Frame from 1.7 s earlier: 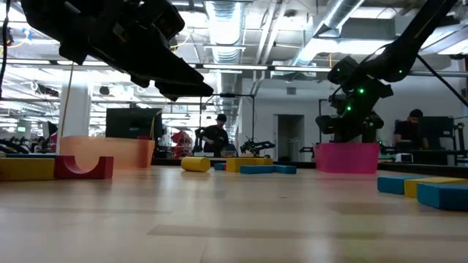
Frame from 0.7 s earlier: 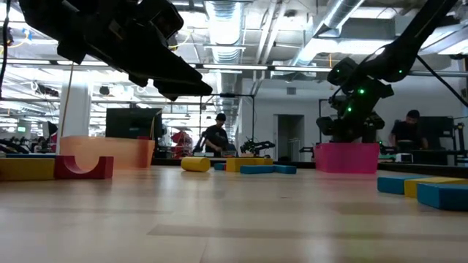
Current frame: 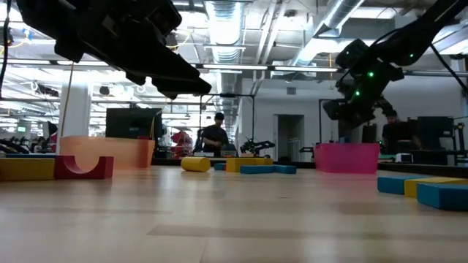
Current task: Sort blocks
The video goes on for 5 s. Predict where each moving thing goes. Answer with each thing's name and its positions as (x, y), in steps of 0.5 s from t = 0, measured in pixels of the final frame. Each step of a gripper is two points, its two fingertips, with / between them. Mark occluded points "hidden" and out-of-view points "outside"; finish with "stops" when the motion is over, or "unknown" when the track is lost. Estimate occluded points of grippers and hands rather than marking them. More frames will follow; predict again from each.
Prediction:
robot's left gripper: (209, 90)/(197, 78) (205, 94)/(192, 83) (187, 115)/(172, 104) (162, 130)/(140, 120) (156, 128)/(131, 116) (158, 126)/(133, 115) (182, 109)/(166, 103) (188, 106)/(174, 106) (183, 116)/(168, 117) (133, 95)/(123, 91) (43, 119)/(23, 110)
robot's right gripper: (339, 128)/(349, 127) (334, 109)/(344, 109) (324, 103)/(331, 103) (321, 86)/(323, 88) (320, 20)/(317, 32) (325, 15)/(321, 28) (324, 15)/(321, 29) (324, 15)/(320, 28) (315, 12)/(313, 28) (311, 27)/(305, 39) (308, 32)/(299, 44)

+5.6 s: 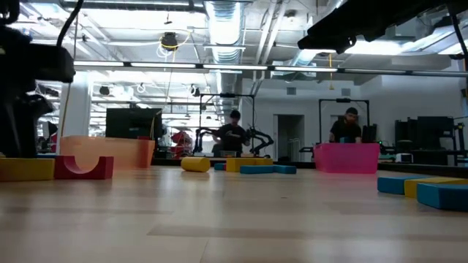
yellow rectangular block: (25, 169) (25, 169) (41, 152) (44, 165) (44, 169) (62, 151) (150, 61) (196, 27) (205, 26) (222, 22) (328, 10)
red arch block: (84, 167) (84, 167) (101, 168) (108, 168) stops
flat blue block: hidden (42, 145) (65, 120) (69, 141) (80, 160) (91, 171) stops
robot's left gripper: (31, 159)/(13, 156) (48, 175)/(34, 181) (74, 154)/(63, 157) (54, 166)/(31, 173) (28, 172)/(3, 180) (36, 168)/(30, 169) (151, 66)/(148, 64) (195, 42)/(193, 40) (205, 39)/(203, 37) (206, 41)/(204, 38) (210, 50)/(203, 44)
robot's right gripper: (308, 35)/(300, 46) (309, 35)/(300, 46) (313, 39)/(303, 51) (309, 66)/(297, 75) (307, 61)/(296, 71) (300, 51)/(289, 62) (255, 22)/(250, 37) (211, 23)/(217, 34) (209, 22)/(211, 27) (215, 16)/(216, 18) outside

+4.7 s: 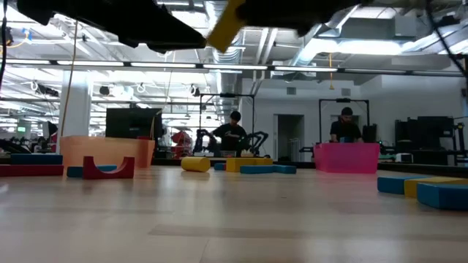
yellow rectangular block: (229, 21) (395, 3) hidden hidden hidden hidden hidden hidden hidden hidden hidden
robot's left gripper: (206, 44)/(202, 40) (207, 61)/(200, 55) (205, 66)/(199, 56) (206, 65)/(201, 54) (206, 65)/(202, 54) (206, 66)/(202, 54) (207, 65)/(203, 53) (207, 64)/(203, 52) (207, 64)/(203, 52) (201, 75)/(196, 65) (172, 113)/(161, 109)
robot's right gripper: (242, 15)/(243, 18) outside outside outside outside outside outside outside outside outside/(438, 33) (322, 16)/(308, 25)

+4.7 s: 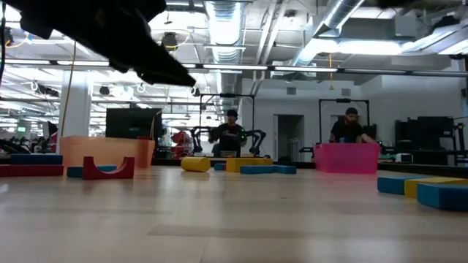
red arch block: (108, 168) (108, 168) (108, 168) (110, 166) (110, 166) (129, 149) (150, 123) (129, 123) (109, 122) (100, 141) (107, 155)
robot's left gripper: (194, 84)/(186, 76) (154, 131)/(141, 131) (148, 134)/(145, 140) (136, 151)/(133, 152) (130, 175)/(128, 178) (161, 155)/(157, 155) (170, 115)/(172, 117) (134, 112)/(138, 114) (115, 125)/(120, 127) (103, 140)/(109, 143) (107, 140)/(113, 142)
robot's right gripper: outside/(373, 7) (301, 22)/(289, 31) (294, 60)/(286, 66) (296, 62)/(287, 67) (300, 58)/(291, 65) (303, 59)/(293, 66) (307, 54)/(296, 63) (311, 53)/(300, 62) (320, 51)/(306, 60) stops

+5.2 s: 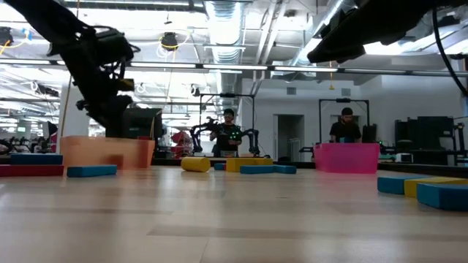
robot's left gripper: (116, 135)/(122, 136) (146, 107)/(149, 104) (161, 104)/(160, 99) (170, 129)/(167, 125) (178, 123)/(173, 118) (183, 103)/(175, 94) (187, 116)/(179, 109) (198, 138)/(191, 133) (202, 127)/(194, 121) (205, 122)/(196, 116) (204, 122)/(196, 116)
robot's right gripper: (326, 49)/(311, 60) outside outside outside outside outside/(458, 73) outside outside outside outside outside

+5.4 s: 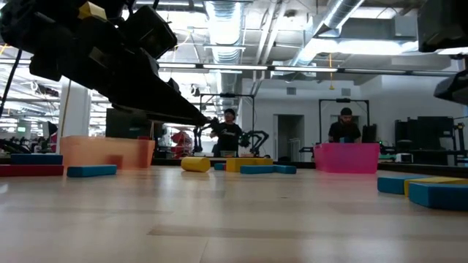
long blue block: (450, 196) (448, 195) (448, 194) (448, 194) (436, 181) (395, 144) (345, 101) (332, 98) (344, 129) (348, 148) (347, 158)
flat yellow block: (441, 188) (441, 188) (441, 188) (439, 187) (434, 187) (430, 187) stops
robot's left gripper: (204, 123)/(196, 116) (204, 123)/(196, 116) (204, 123)/(195, 117) (201, 124)/(192, 118) (201, 124)/(192, 118) (201, 124)/(192, 118) (201, 124)/(192, 118) (197, 128)/(186, 122) stops
robot's right gripper: outside outside/(466, 169) outside/(455, 174) outside/(461, 192) outside/(456, 201) (374, 128)/(364, 126) (315, 83)/(319, 80) (330, 95)/(334, 93) (345, 136)/(349, 134) (342, 146)/(347, 145) (338, 142)/(347, 141)

